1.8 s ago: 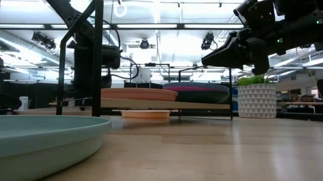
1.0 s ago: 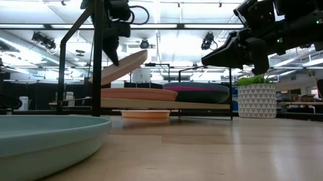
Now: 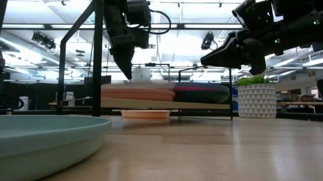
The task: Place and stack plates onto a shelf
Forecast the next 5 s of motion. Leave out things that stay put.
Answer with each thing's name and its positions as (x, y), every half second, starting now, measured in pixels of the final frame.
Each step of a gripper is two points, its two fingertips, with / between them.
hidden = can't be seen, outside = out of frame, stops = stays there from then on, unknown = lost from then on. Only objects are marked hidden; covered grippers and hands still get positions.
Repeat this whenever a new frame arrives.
light orange plate: (145, 114) (145, 114) (145, 114) (145, 114) (145, 114) (145, 114) hidden hidden hidden (125, 75) (132, 85)
robot's left gripper: (131, 78)/(131, 78) (128, 82)/(128, 82) (118, 92)/(118, 91) (128, 91)/(130, 91) (125, 101)/(129, 101) (122, 113)/(126, 113) (115, 112)/(115, 112) (114, 81)/(114, 81) (125, 68)/(125, 68) (128, 73)/(128, 73) (133, 78)/(133, 77)
robot's right gripper: (201, 62)/(201, 60) (201, 63)/(201, 61) (202, 65)/(202, 64) (203, 64)/(202, 63) (196, 52)/(197, 51) (194, 51)/(194, 50) (195, 48)/(195, 48) (195, 47)/(195, 47) stops

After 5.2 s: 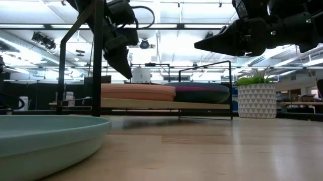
red plate: hidden hidden hidden hidden hidden hidden hidden hidden hidden (164, 12) (178, 36)
robot's left gripper: (131, 77)/(132, 76) (128, 12)/(122, 2) outside outside outside outside outside outside outside outside (163, 42)/(163, 43)
robot's right gripper: (195, 45)/(194, 45) (196, 49)/(195, 49) (203, 53)/(201, 52) (210, 47)/(207, 46) (210, 31)/(207, 31) (211, 29)/(207, 29) (211, 29)/(207, 29) (212, 28)/(208, 28) (212, 28)/(208, 28) (218, 25)/(213, 27) (243, 42)/(239, 43)

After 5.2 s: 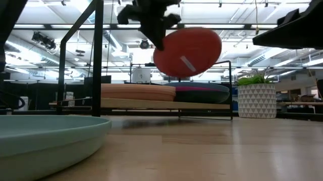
red plate: (187, 52) (190, 64) (193, 75) (196, 84) stops
pale green plate: (38, 143) (38, 143) (38, 143) (38, 143) (38, 143) (38, 143) (38, 143) (55, 149) (55, 149) (55, 149) hidden
robot's left gripper: (164, 49)/(163, 49) (168, 68)/(167, 68) (170, 63)/(162, 65) outside outside outside outside outside outside outside outside
robot's right gripper: (255, 42)/(251, 42) (255, 39)/(252, 40) (248, 32)/(246, 32) (232, 43)/(232, 42) (227, 41)/(224, 41) (226, 28)/(222, 27) (222, 22)/(218, 23) (223, 24)/(219, 25) (223, 26)/(219, 26) stops

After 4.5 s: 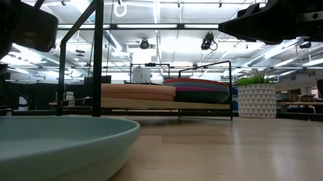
pale green plate: (55, 149) hidden hidden (153, 44) (141, 62) (133, 76) (133, 81) stops
robot's left gripper: outside outside outside (142, 29)/(142, 29) (133, 54)/(133, 54) (130, 78)/(130, 78) (125, 78)/(128, 78) (162, 79)/(165, 78) (169, 65)/(173, 62) (167, 69)/(172, 70) (169, 65)/(174, 64)
robot's right gripper: (223, 26)/(219, 27) (224, 28)/(219, 28) (224, 27)/(220, 27) (225, 28)/(221, 29) (237, 35)/(232, 35) (244, 30)/(239, 31) (245, 32)/(240, 32) (245, 30)/(240, 31) (245, 29)/(240, 30) (246, 22)/(240, 23) (246, 28)/(241, 29)

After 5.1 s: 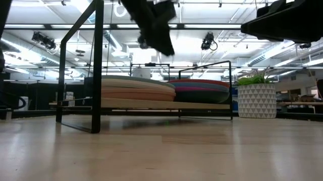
robot's left gripper: (170, 54)/(174, 53) (147, 18)/(149, 14) (112, 10)/(108, 2) (85, 17)/(79, 9) (76, 22)/(68, 15) (71, 26)/(62, 19) (49, 14)/(33, 5) (53, 15)/(38, 8) (57, 16)/(43, 9) (60, 19)/(49, 12) (60, 19)/(49, 11)
robot's right gripper: (247, 28)/(241, 29) (263, 19)/(260, 21) (272, 23)/(271, 23) (273, 24)/(272, 24) (271, 31)/(271, 31) (273, 32)/(273, 32) (271, 29)/(271, 29) (266, 13)/(265, 13) (255, 21)/(255, 21) (252, 28)/(252, 28) (251, 27)/(251, 28)

